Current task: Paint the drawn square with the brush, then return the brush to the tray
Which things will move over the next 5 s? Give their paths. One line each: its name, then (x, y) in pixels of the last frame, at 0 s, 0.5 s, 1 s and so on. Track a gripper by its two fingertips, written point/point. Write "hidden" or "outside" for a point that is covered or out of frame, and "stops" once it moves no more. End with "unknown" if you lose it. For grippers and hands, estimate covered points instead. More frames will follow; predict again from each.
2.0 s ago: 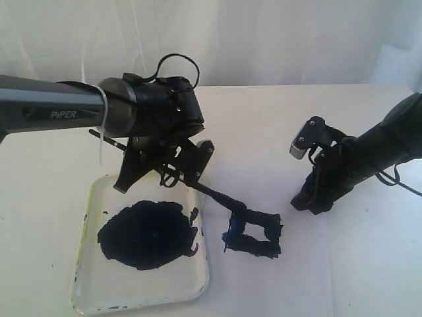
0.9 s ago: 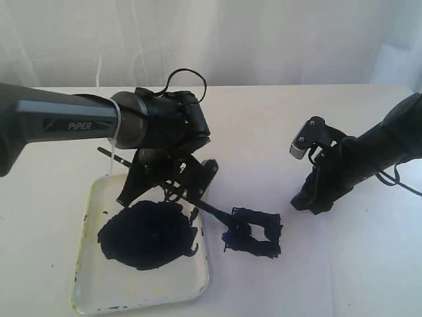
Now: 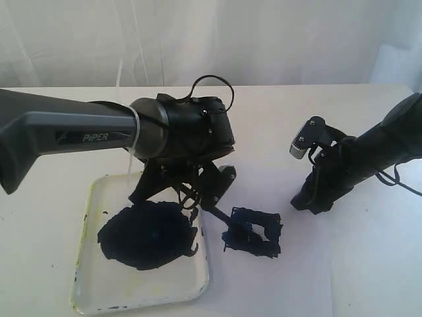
black paintbrush: (191, 195) (183, 178) (199, 192) (193, 184) (194, 181) (203, 184) (197, 178) (189, 173) (152, 156) (89, 164) (80, 194)
robot's left gripper: (163, 166)/(157, 174) (156, 154)/(150, 163) (174, 163)/(168, 172) (181, 161)/(175, 170) (167, 151)/(161, 161) (178, 161)/(172, 170) (167, 147)/(161, 156) (157, 140)/(151, 150) (121, 128)/(116, 139) (46, 154)/(41, 165) (23, 186)/(18, 197)

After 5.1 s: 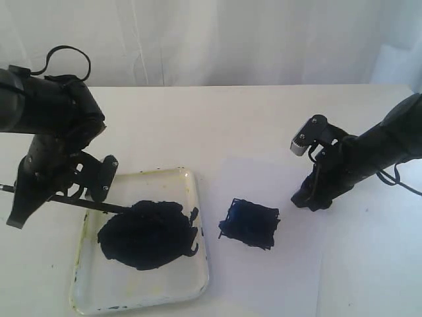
black paintbrush: (77, 202) (76, 210) (76, 215) stops
robot's left gripper: (33, 188)/(28, 199) (39, 192)/(32, 207) (41, 184)/(29, 212) (35, 155)/(31, 186) (1, 170)/(3, 171) outside outside outside outside outside outside
robot's right gripper: (316, 186)/(334, 168) (316, 186)/(334, 168) (316, 186)/(334, 168) (322, 162)/(342, 142) (341, 129)/(342, 129) (410, 170)/(410, 170) outside outside stops

